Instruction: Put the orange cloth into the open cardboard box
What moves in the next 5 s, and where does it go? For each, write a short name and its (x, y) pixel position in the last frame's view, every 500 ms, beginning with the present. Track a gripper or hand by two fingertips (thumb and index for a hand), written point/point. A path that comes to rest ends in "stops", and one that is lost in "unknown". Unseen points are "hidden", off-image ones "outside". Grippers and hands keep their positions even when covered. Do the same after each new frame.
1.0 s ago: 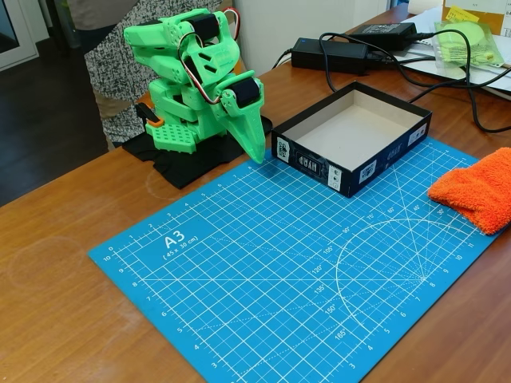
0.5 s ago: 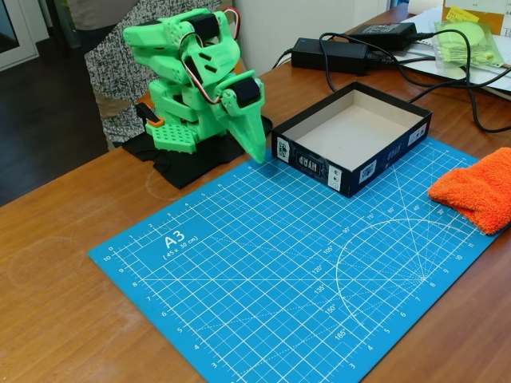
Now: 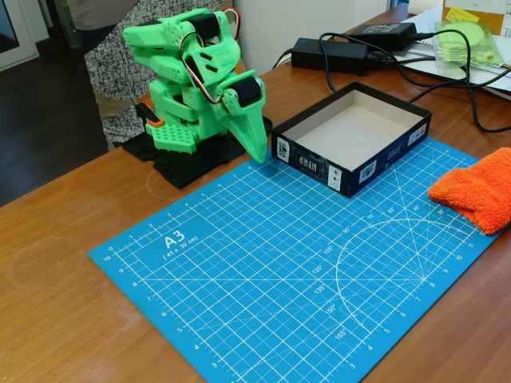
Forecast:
orange cloth: (482, 190) (482, 190) (482, 190) (482, 190) (484, 190) (487, 183) (482, 156) (470, 122) (428, 83) (382, 75) (354, 100)
human hand: outside outside (18, 363)/(29, 343) outside outside outside outside (5, 192)/(19, 234) (2, 195)/(16, 219) outside outside
gripper: (263, 159)/(263, 159) (267, 141)/(269, 138) (410, 107)/(440, 99) (468, 181)/(509, 176) (462, 211)/(503, 206) (464, 199)/(470, 197) (468, 166)/(469, 166) (466, 93)/(467, 93) (418, 66)/(418, 65) (369, 52)/(369, 52) (356, 69)/(370, 59)

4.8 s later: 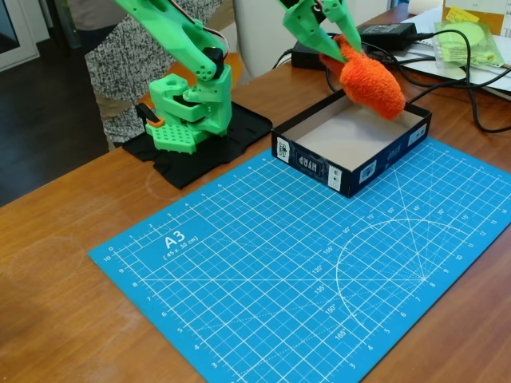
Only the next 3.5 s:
orange cloth: (366, 80) (335, 131) stops
gripper: (356, 64)/(357, 64) (355, 70)/(391, 44) (273, 45)/(273, 43) (274, 145)/(274, 145) (263, 159)/(263, 159) stops

